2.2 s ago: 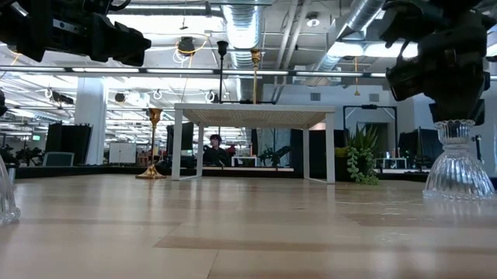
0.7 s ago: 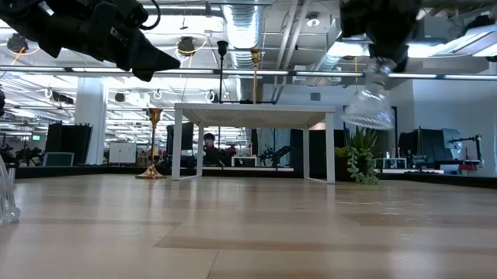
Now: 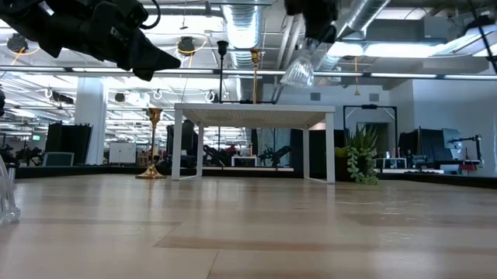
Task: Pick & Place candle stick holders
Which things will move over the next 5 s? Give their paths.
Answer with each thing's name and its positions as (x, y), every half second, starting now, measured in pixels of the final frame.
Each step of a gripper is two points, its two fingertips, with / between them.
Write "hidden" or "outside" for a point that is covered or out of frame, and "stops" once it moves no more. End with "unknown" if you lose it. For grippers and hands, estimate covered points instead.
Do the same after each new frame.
clear glass candle holder: (301, 65) (298, 88) (297, 91) (296, 92) (296, 93) (296, 93) (296, 93) (296, 93) (296, 93) (295, 94) (292, 96)
robot's right gripper: (305, 54)/(305, 55) (302, 82)/(302, 82) (293, 81)/(295, 84) (294, 80)/(296, 82) (291, 46)/(292, 48) (297, 34)/(297, 34) (304, 67)/(304, 67) (301, 94)/(301, 94) (293, 94)/(293, 94) (290, 106)/(290, 106) (291, 100)/(291, 100)

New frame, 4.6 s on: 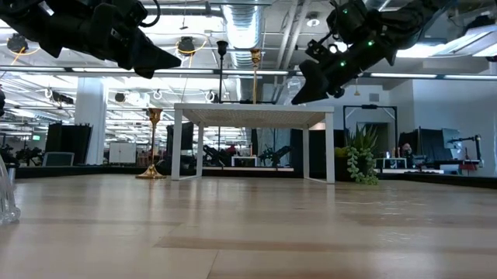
robot's left gripper: (178, 63)/(178, 63) (178, 63)/(178, 63) (178, 63)/(178, 63) (178, 63)/(178, 63) (178, 63)/(178, 63) (178, 63)/(178, 63) (167, 69)/(167, 69) (149, 79)/(149, 79) (150, 70)/(150, 70) (151, 66)/(151, 66) (151, 66)/(151, 66)
robot's right gripper: (291, 103)/(291, 103) (291, 99)/(291, 99) (292, 97)/(292, 97) (289, 101)/(289, 101) (290, 93)/(290, 93) (320, 67)/(320, 67) (340, 87)/(340, 87) (342, 83)/(342, 83) (386, 47)/(386, 47) outside outside

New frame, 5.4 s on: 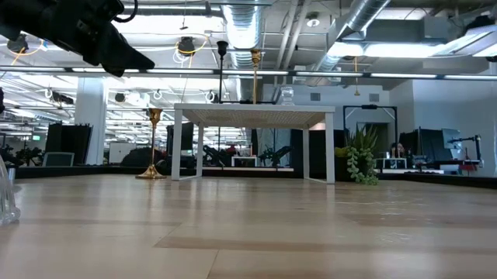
black candlestick holder: hidden hidden hidden hidden hidden hidden hidden hidden (488, 136) (374, 80) (299, 69)
robot's left gripper: (151, 66)/(151, 66) (152, 64)/(152, 64) (153, 62)/(153, 62) (149, 58)/(149, 58) (151, 58)/(151, 58) (152, 56)/(152, 56) (152, 56)/(152, 55) (153, 52)/(153, 52) (172, 52)/(172, 52) (218, 25)/(218, 25) (241, 40)/(238, 38)
robot's right gripper: outside outside outside outside outside outside outside outside outside (394, 18)/(394, 18) (330, 15)/(330, 15)

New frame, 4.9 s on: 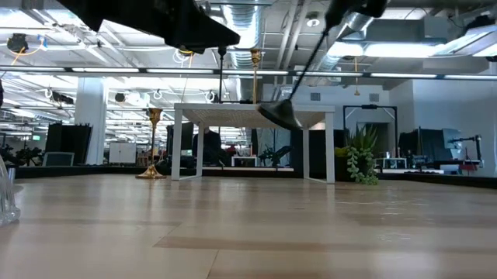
black candlestick holder: (304, 70) (275, 67) (259, 59) (256, 58) (256, 58) (248, 53) (211, 26) (196, 18) (204, 28) (211, 42) (214, 57)
robot's left gripper: (236, 38)/(234, 37) (261, 47)/(257, 42) (270, 55)/(268, 51) (270, 52)/(269, 51) (269, 53)/(269, 53) (268, 53)/(268, 53) (225, 9)/(225, 9) (207, 4)/(207, 3) (211, 14)/(211, 14) (219, 47)/(220, 47) (221, 68)/(222, 68)
robot's right gripper: (339, 17)/(339, 17) (311, 17)/(311, 17) (298, 8)/(298, 8) (298, 5)/(298, 5) (301, 3)/(301, 4) outside outside (376, 44)/(376, 44) (368, 38)/(368, 38) (372, 83)/(372, 83) (373, 77)/(373, 77)

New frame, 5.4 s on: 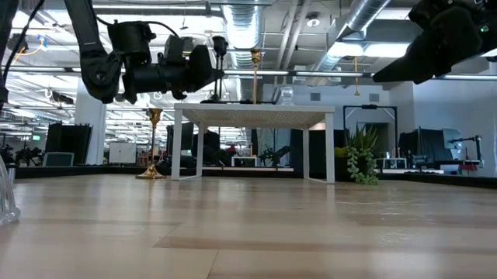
robot's left gripper: (222, 75)/(223, 74) (222, 80)/(224, 79) (218, 81)/(224, 77) (217, 76)/(225, 70) (203, 66)/(210, 62) (194, 58)/(197, 50) (195, 55)/(197, 45) (196, 54)/(198, 43) (197, 59)/(200, 50) (197, 44)/(196, 34) (188, 55)/(188, 55)
robot's right gripper: (373, 77)/(373, 77) (373, 77)/(373, 77) (374, 77)/(374, 77) (376, 81)/(376, 81) (376, 82)/(376, 82) (374, 80)/(374, 80) (370, 78)/(370, 78) (361, 73)/(361, 73) (361, 74)/(361, 74) (361, 72)/(361, 72) (366, 68)/(366, 68)

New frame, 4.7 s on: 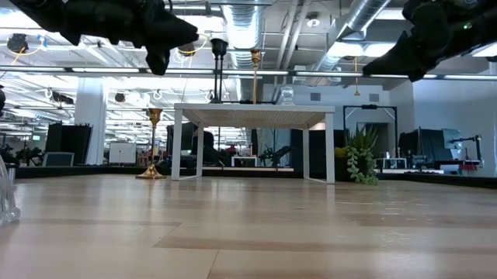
robot's left gripper: (196, 38)/(195, 32) (165, 63)/(165, 63) (136, 115)/(136, 115) (135, 130)/(135, 130) (141, 134)/(141, 134) (139, 147)/(140, 147) (143, 156)/(144, 156) (144, 157)/(152, 157) (155, 156)/(164, 155) (157, 162)/(161, 163) (150, 165)/(150, 165)
robot's right gripper: (363, 70)/(363, 70) (368, 73)/(368, 73) (369, 76)/(369, 76) (370, 78)/(370, 78) stops

